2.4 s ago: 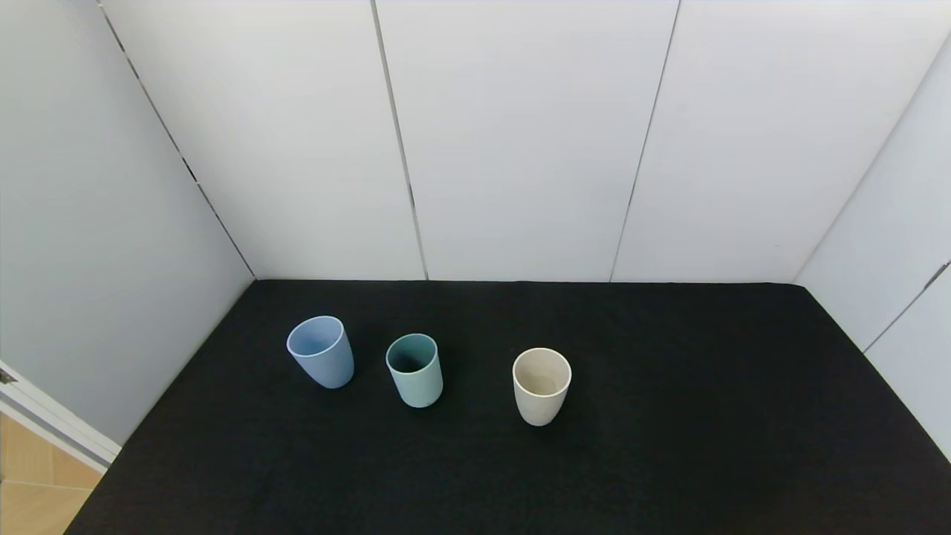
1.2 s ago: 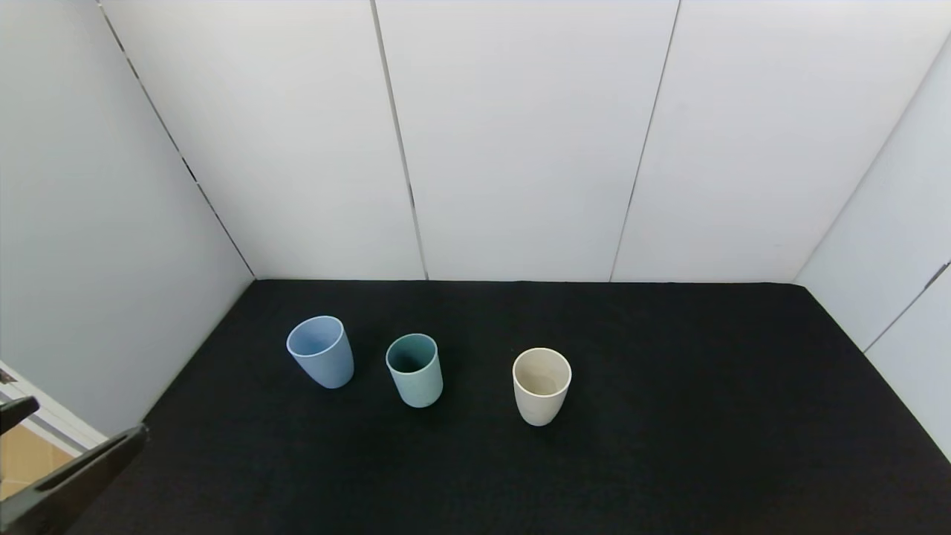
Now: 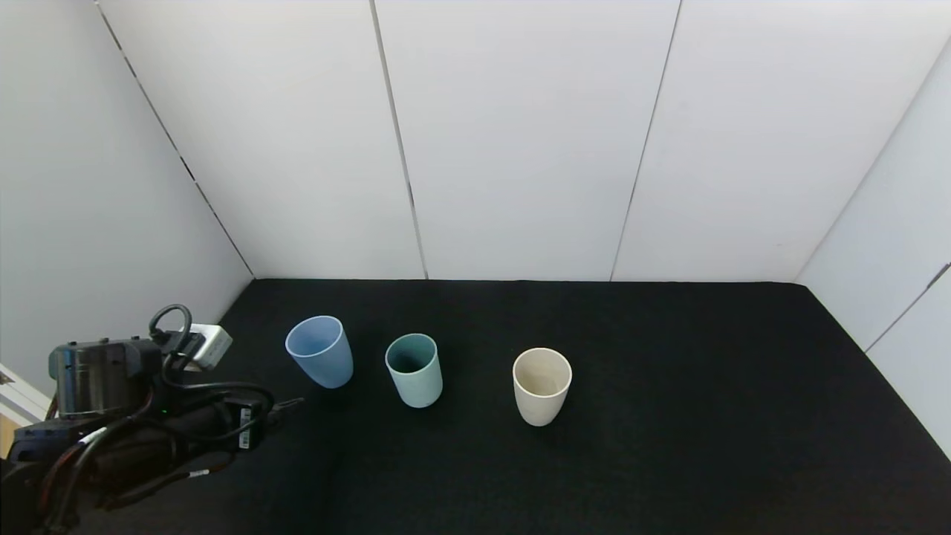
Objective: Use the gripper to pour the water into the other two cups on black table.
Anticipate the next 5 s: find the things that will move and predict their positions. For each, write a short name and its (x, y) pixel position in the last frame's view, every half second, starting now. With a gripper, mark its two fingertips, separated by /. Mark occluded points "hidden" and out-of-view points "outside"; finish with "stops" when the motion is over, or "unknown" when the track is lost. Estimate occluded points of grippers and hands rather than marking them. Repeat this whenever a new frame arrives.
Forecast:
light blue cup: (321, 352) (321, 352) (321, 352) (321, 352) (320, 352) (315, 352) (305, 337) (301, 303) (325, 280) (341, 275) (352, 285)
robot's left gripper: (223, 397)/(293, 403) (268, 401)/(331, 411) (291, 383)/(349, 392) (294, 359)/(351, 367) (296, 347)/(352, 355) (298, 346)/(339, 351) (288, 338)/(330, 345) (281, 290)/(324, 309) (311, 263)/(350, 295) (321, 256)/(352, 296) (335, 268)/(358, 312)

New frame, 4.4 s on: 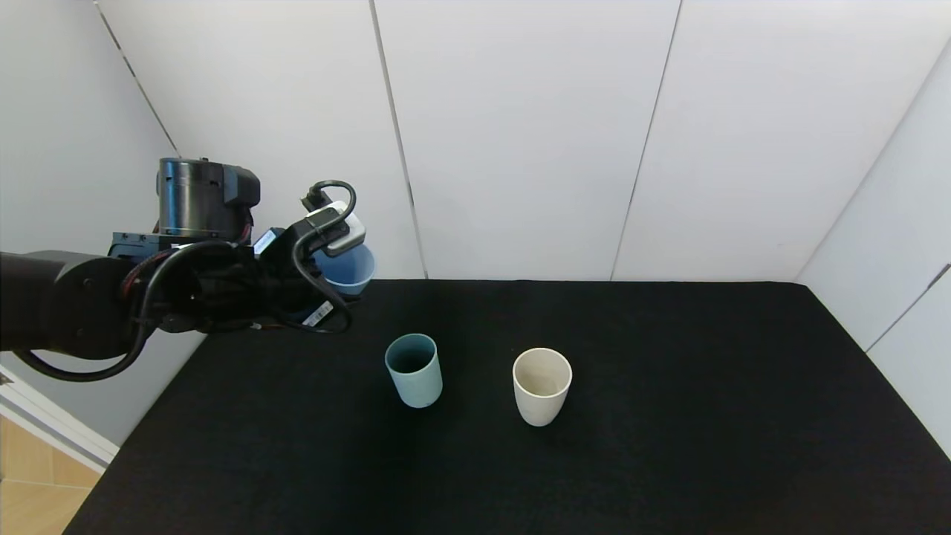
light blue cup: (339, 273) (351, 283) (352, 290) (351, 297) (353, 301) (356, 303) (368, 305) (380, 306) (449, 302) (492, 310) hidden
robot's left gripper: (319, 256)/(351, 295) (332, 265)/(357, 309) (341, 278)/(359, 324) (339, 279)/(352, 327) (341, 279)/(349, 328) (343, 278)/(350, 328) (340, 286)/(352, 335) (366, 282)/(383, 331) (431, 275)/(448, 328) (477, 282)/(489, 334) (493, 280)/(496, 332)

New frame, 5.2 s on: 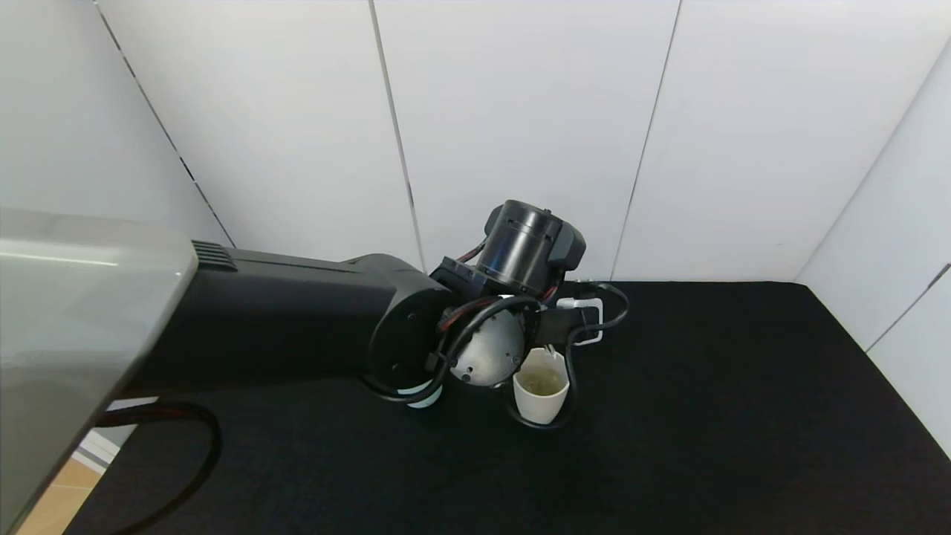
light blue cup: hidden hidden hidden hidden hidden (449, 255) (355, 247) (290, 256) (281, 299) (295, 328) (311, 343)
robot's left gripper: (495, 280)/(496, 332) (495, 270)/(490, 322) (494, 268)/(488, 320) (498, 279)/(501, 332) (498, 283)/(519, 334) (415, 237)/(454, 278) (329, 227)/(378, 246) (249, 254)/(299, 255) (256, 296)/(302, 295) (276, 326)/(319, 326) (291, 340)/(332, 340)

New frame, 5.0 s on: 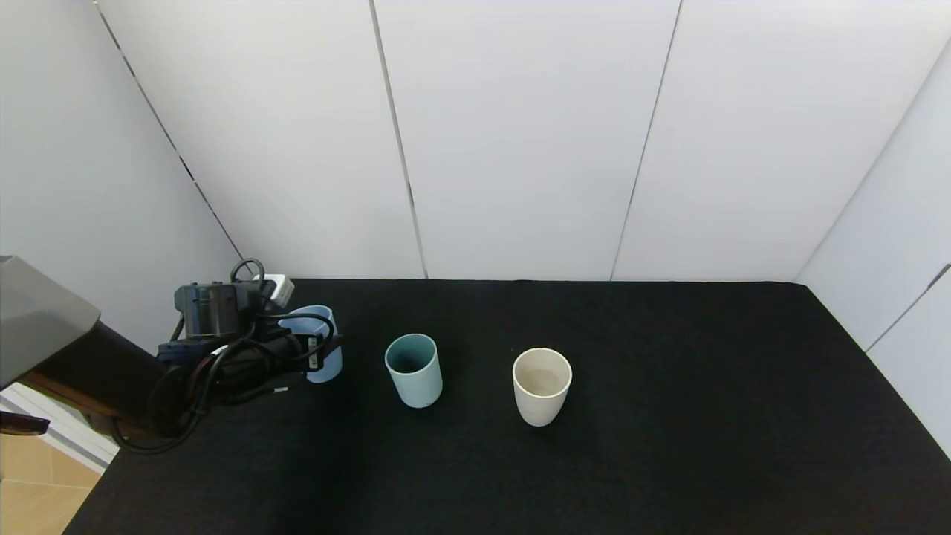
robot's left gripper: (291, 340)/(332, 340) (293, 343)/(334, 343) (292, 343)/(336, 344) (288, 342)/(341, 343) (277, 329)/(335, 330) (225, 310)/(298, 311) (115, 343)/(214, 346) outside/(91, 463) outside outside outside

